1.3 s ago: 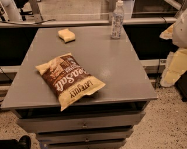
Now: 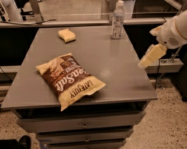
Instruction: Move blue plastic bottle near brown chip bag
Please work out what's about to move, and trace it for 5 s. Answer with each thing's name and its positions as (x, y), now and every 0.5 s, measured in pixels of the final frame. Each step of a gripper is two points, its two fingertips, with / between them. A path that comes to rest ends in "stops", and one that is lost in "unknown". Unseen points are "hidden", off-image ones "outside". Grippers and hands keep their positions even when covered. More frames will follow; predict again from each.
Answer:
clear plastic water bottle: (117, 21) (117, 21) (117, 21) (117, 21) (117, 21) (117, 21) (117, 21) (118, 21) (114, 23) (109, 27) (106, 31)
robot gripper: (140, 66)/(150, 32) (132, 52)/(148, 25) (127, 43)/(147, 20) (119, 40)/(139, 18) (112, 35)/(132, 16) (107, 30)/(127, 14) (107, 25)/(124, 12) (109, 22)/(119, 15) (107, 23)/(113, 18) (101, 27)/(108, 21) (98, 31)/(104, 25)

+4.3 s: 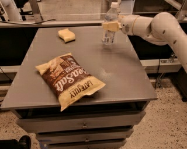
clear plastic water bottle: (110, 25) (107, 30) (103, 34) (99, 39) (95, 43) (92, 48) (90, 54) (89, 54) stops
robot gripper: (103, 25)/(110, 19) (99, 30)/(106, 24) (95, 35)/(102, 28) (91, 40)/(98, 32) (87, 44)/(94, 36) (83, 50)/(90, 40) (81, 58)/(88, 46) (81, 59)/(88, 46) (80, 60)/(87, 45) (82, 64)/(90, 42) (96, 63)/(105, 32)

